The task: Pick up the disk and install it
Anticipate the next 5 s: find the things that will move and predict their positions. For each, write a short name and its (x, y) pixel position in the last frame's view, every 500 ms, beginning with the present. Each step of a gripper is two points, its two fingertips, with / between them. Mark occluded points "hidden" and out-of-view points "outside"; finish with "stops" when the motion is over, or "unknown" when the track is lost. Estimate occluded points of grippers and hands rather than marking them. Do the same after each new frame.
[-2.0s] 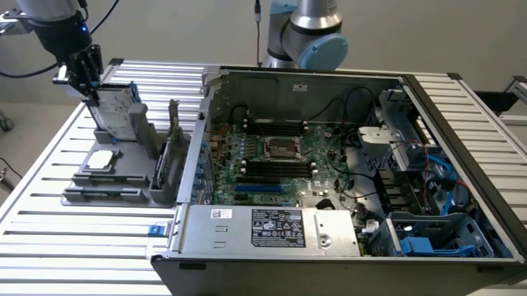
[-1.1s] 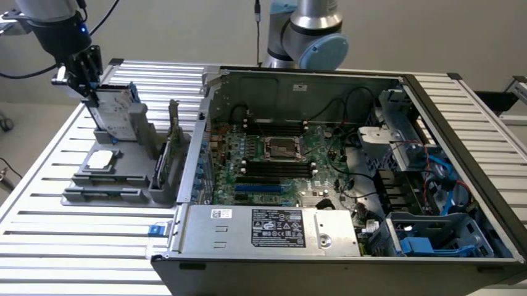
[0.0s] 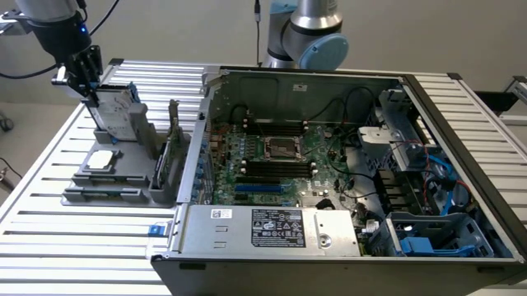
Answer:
hard drive in blue caddy: (118, 113) (117, 113) (115, 109) (113, 103) (109, 93) (105, 83) (103, 74) (104, 64) (108, 53) (116, 44) (124, 36)
gripper: (101, 102)/(97, 109) (101, 102)/(97, 109) (99, 98)/(95, 106) (95, 90)/(91, 98) (91, 81)/(86, 88) (86, 71)/(81, 79) (83, 61)/(78, 68) (85, 50)/(80, 57) (90, 39)/(85, 46) (96, 28)/(91, 34) (105, 18)/(100, 24)

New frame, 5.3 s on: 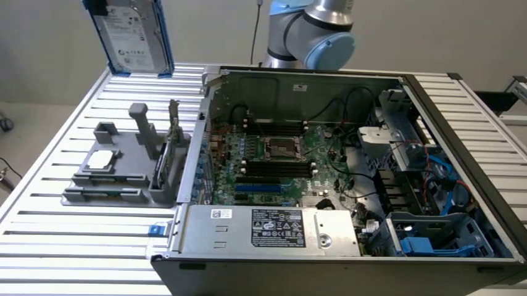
hard drive in blue caddy: (129, 31) (136, 31) (144, 32) (151, 32) (158, 32) (170, 33) (183, 35) (197, 37) (213, 38) (229, 39) (245, 41)
gripper: (111, 15)/(106, 21) (117, 10)/(112, 17) (123, 7)/(118, 14) (131, 10)/(127, 17) (138, 14)/(134, 21) (150, 16)/(146, 23) (164, 16)/(160, 24) (178, 16)/(175, 24) (193, 17)/(191, 25) (209, 18)/(207, 26) (225, 20)/(224, 28)

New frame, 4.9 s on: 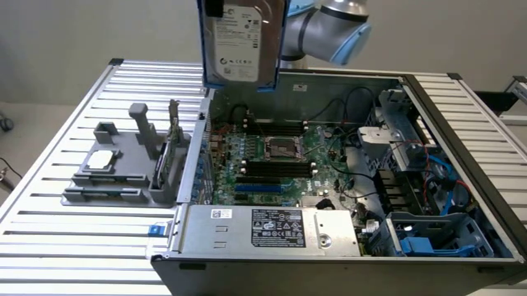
hard drive in blue caddy: (242, 40) (259, 43) (276, 46) (295, 49) (310, 52) (324, 55) (339, 58) (352, 62) (365, 67) (377, 72) (390, 78)
gripper: (222, 19)/(221, 28) (239, 22)/(238, 31) (256, 26)/(256, 35) (274, 30)/(274, 39) (288, 33)/(290, 43) (300, 36)/(302, 46) (314, 40)/(316, 50) (326, 46)/(329, 56) (333, 53)/(337, 64) (344, 59)/(349, 71) (358, 64)/(364, 76)

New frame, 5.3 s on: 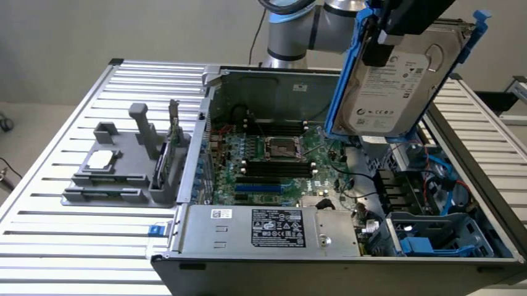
hard drive in blue caddy: (398, 81) (414, 88) (430, 95) (446, 102) (460, 110) (474, 118) (488, 125) (504, 140) (502, 147) (502, 155) (500, 160)
gripper: (367, 67)/(373, 80) (382, 73)/(389, 87) (398, 80)/(405, 94) (411, 86)/(420, 101) (427, 92)/(436, 108) (442, 99)/(453, 116) (458, 107)/(470, 124) (468, 120)/(481, 138) (467, 128)/(479, 146) (471, 135)/(483, 153) (467, 142)/(479, 160)

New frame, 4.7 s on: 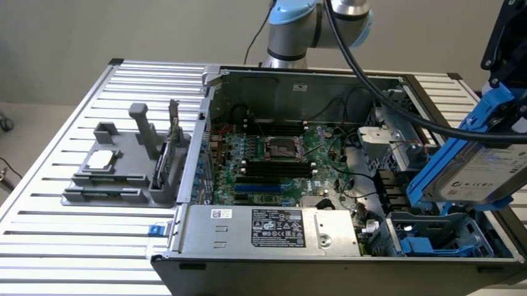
hard drive in blue caddy: (501, 158) (499, 161) (498, 163) (498, 163) (498, 163) (493, 166) (486, 171) (483, 174) (479, 179) (476, 183) (473, 186)
gripper: (469, 138)/(482, 156) (467, 144)/(478, 161) (467, 144)/(478, 161) (467, 143)/(478, 161) (467, 143)/(478, 161) (464, 146)/(476, 164) (459, 152)/(470, 169) (458, 154)/(468, 172) (454, 159)/(465, 176) (453, 163)/(463, 181) (451, 165)/(462, 183)

